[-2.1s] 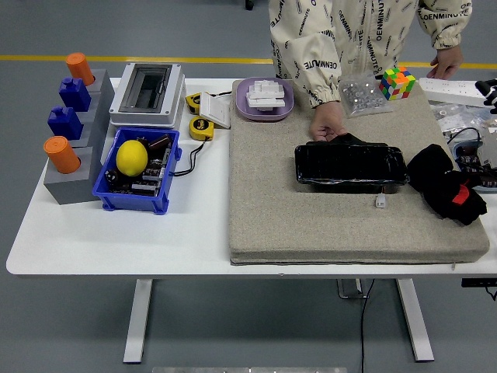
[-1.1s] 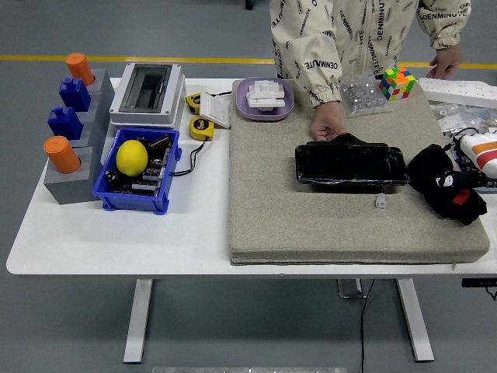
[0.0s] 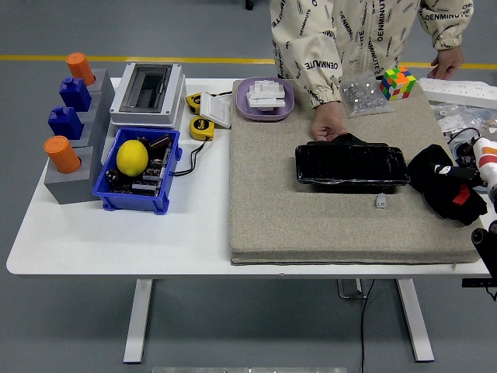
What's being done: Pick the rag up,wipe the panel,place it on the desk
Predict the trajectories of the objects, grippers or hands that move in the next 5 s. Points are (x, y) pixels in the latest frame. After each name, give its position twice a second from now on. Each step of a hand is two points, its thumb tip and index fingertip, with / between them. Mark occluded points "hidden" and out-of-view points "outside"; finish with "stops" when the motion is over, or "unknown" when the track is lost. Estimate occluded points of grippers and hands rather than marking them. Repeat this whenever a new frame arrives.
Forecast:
black rag with red tag: (446, 185) (444, 185) (443, 185) (444, 185) (444, 185) (444, 185) (444, 186) (451, 184) (459, 168) (443, 145) (415, 157)
robot hand: (435, 169)/(456, 152) (423, 171)/(444, 150) (420, 178)/(441, 154) (424, 182)/(445, 157) (424, 185)/(443, 164) (425, 188)/(443, 170) (428, 189)/(445, 171) (438, 186)/(454, 167) (449, 172)/(464, 151) (433, 152)/(446, 135) (404, 165)/(415, 145)

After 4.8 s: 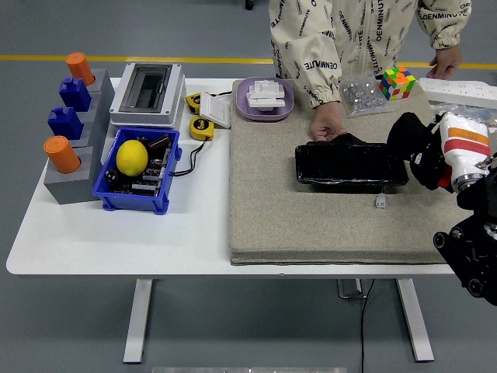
black rag with red tag: (423, 151) (401, 166) (355, 162) (307, 159) (307, 162) (358, 161) (411, 164) (429, 165) (380, 160) (306, 169) (279, 172)
robot hand: (413, 159)/(426, 140) (391, 174)/(399, 152) (346, 170)/(349, 148) (295, 171)/(295, 149) (298, 174)/(296, 151) (351, 170)/(353, 147) (403, 175)/(407, 151) (418, 174)/(424, 151) (369, 168)/(373, 145) (298, 181)/(296, 157) (272, 185)/(267, 160)

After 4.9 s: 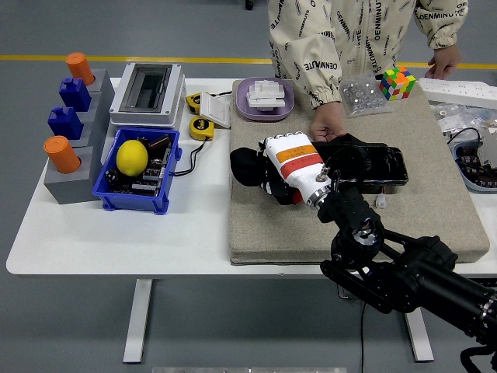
black rag with red tag: (270, 174) (314, 165) (379, 163) (425, 168) (423, 166) (379, 160) (320, 169) (292, 174) (288, 175) (317, 167) (347, 164)
robot hand: (264, 187)/(258, 162) (305, 177)/(302, 152) (369, 173)/(372, 150) (416, 177)/(421, 154) (414, 175)/(418, 152) (370, 169)/(373, 146) (310, 182)/(309, 158) (284, 187)/(280, 163) (282, 187)/(277, 163) (311, 180)/(307, 156) (340, 176)/(338, 152)

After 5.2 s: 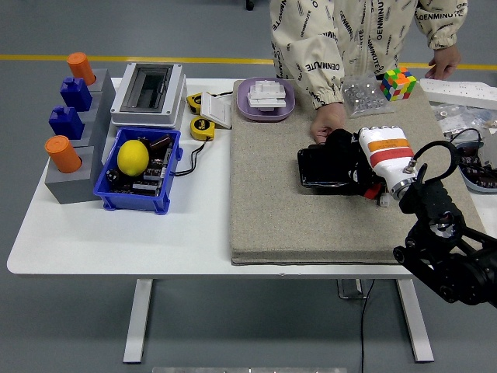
black rag with red tag: (358, 164) (397, 165) (431, 166) (441, 167) (452, 163) (461, 160) (459, 164) (451, 171) (460, 163) (459, 164) (449, 172)
robot hand: (351, 175)/(350, 151) (390, 177)/(392, 154) (423, 178)/(428, 155) (434, 179)/(439, 155) (445, 177)/(450, 152) (455, 174)/(460, 149) (453, 172)/(461, 148) (443, 170)/(456, 146) (441, 167)/(457, 138) (441, 160)/(461, 132) (451, 142)/(477, 111)
human hand on the right: (429, 64)/(426, 77) (429, 64)/(426, 77) (428, 64)/(426, 77) (427, 64)/(425, 77) (428, 64)/(425, 77) (428, 64)/(426, 77) (429, 64)/(426, 77) (429, 64)/(426, 77) (434, 65)/(436, 80) (446, 78)/(467, 103) (417, 135)/(447, 156)

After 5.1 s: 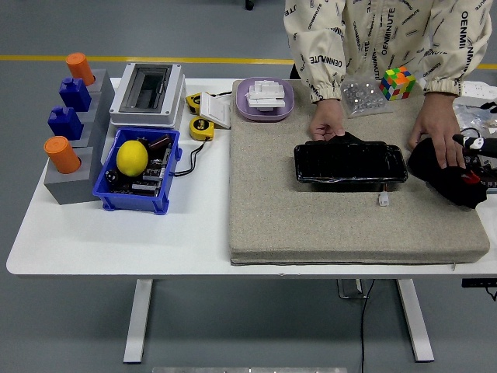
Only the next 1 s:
black rag with red tag: (447, 173) (447, 180) (446, 185)
human hand on the right: (412, 147)/(443, 167) (416, 148)/(446, 166) (412, 155)/(435, 176)

